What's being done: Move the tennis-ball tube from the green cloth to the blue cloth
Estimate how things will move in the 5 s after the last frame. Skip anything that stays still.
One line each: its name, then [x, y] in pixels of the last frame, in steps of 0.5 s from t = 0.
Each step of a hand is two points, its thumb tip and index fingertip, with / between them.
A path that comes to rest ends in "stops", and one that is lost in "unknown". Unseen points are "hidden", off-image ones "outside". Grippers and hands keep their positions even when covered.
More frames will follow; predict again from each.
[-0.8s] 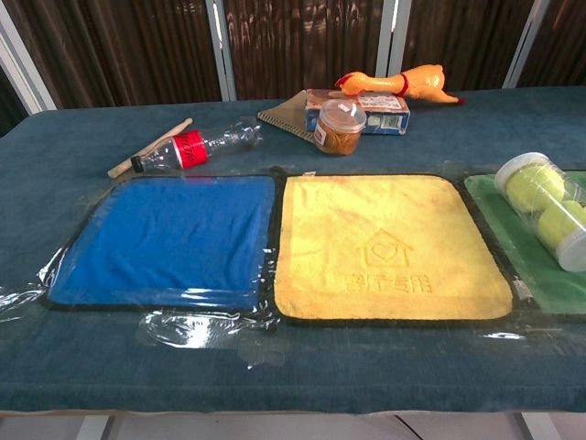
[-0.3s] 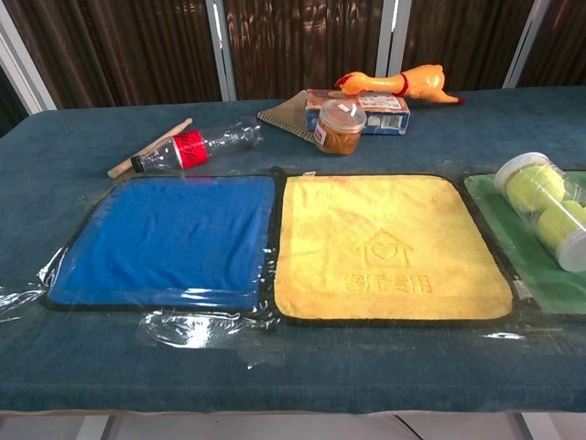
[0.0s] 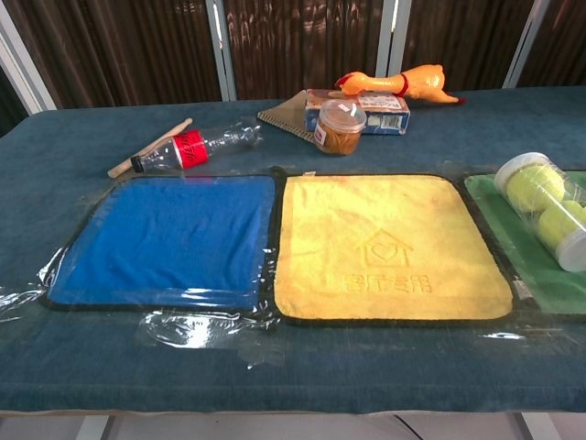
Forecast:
clear tennis-ball tube: [552, 208] [514, 213] [450, 216] [406, 219] [360, 221] [318, 223] [277, 225] [245, 227] [220, 228] [198, 229] [194, 229]
five-fingered robot hand: outside [584, 266]/[547, 208] [537, 274]/[483, 214] [489, 276]/[437, 215] [439, 284]/[388, 223] [396, 289]/[348, 229] [356, 291]/[311, 233] [321, 292]/[279, 233] [288, 294]/[249, 233] [263, 293]/[226, 228] [266, 282]/[229, 217]

